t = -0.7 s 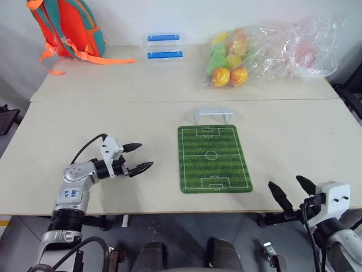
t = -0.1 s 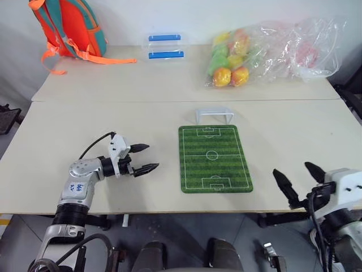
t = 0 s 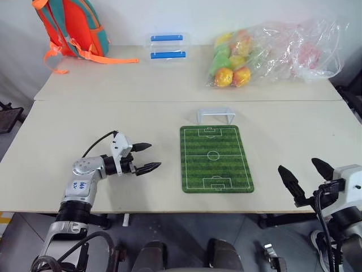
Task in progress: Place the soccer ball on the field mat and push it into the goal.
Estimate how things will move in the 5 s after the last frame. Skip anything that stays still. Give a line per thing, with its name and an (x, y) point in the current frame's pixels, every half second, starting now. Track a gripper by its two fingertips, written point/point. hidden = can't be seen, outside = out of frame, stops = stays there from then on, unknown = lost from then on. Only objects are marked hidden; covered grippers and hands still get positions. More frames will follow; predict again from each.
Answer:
small soccer ball: hidden hidden hidden (343, 193) (342, 192) (342, 191) (342, 192) (317, 179) (261, 148) (230, 169) (217, 179)
left gripper: (152, 145)/(162, 163) (154, 145)/(164, 164) (156, 145)/(166, 165) (158, 147)/(167, 166) (161, 147)/(170, 168) (163, 147)/(171, 168) (162, 146)/(171, 168) (164, 145)/(172, 168) (170, 145)/(176, 169) (161, 155)/(163, 181) (156, 160)/(157, 187)
right gripper: (279, 165)/(312, 158) (272, 176)/(303, 168) (273, 187)/(304, 180) (293, 189)/(327, 186) (324, 181)/(353, 183) (338, 183)/(356, 186) (331, 186)/(344, 187) (308, 175)/(316, 174) (251, 150)/(257, 143) (223, 174)/(224, 165) (212, 185)/(210, 176)

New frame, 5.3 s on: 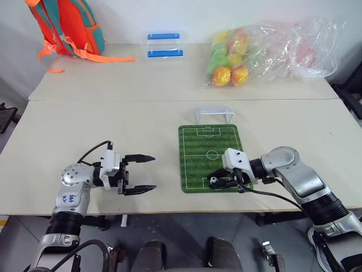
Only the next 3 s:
small soccer ball: (213, 181) (212, 182) (213, 181) (212, 177) (214, 161) (219, 138) (221, 120)
left gripper: (156, 159)/(157, 186) (155, 156)/(158, 184) (158, 151)/(161, 178) (160, 151)/(162, 177) (159, 147)/(161, 173) (152, 140)/(159, 163) (144, 136)/(153, 155)
right gripper: (209, 186)/(207, 177) (209, 191)/(205, 175) (206, 189)/(203, 177) (205, 190)/(204, 186) (221, 179)/(222, 172) (251, 178)/(259, 163) (279, 181)/(291, 159)

